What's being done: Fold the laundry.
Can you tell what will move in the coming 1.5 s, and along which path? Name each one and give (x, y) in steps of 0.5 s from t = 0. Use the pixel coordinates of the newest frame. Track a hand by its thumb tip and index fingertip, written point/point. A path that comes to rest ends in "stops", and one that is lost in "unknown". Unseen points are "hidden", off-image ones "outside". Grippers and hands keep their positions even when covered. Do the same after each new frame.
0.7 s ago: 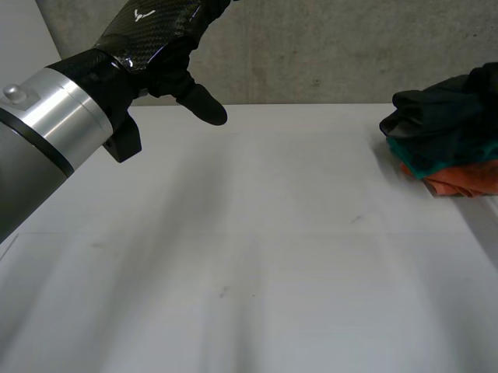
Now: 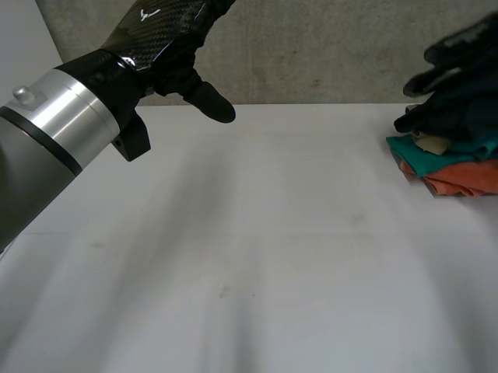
black garment: (454, 111) (453, 124) stops
left robot hand: (230, 117)/(263, 0) (239, 126)/(275, 0) (212, 79)/(233, 0) (117, 185)/(124, 112)
right robot hand: (451, 124)/(406, 91) outside outside (378, 151)/(384, 68)

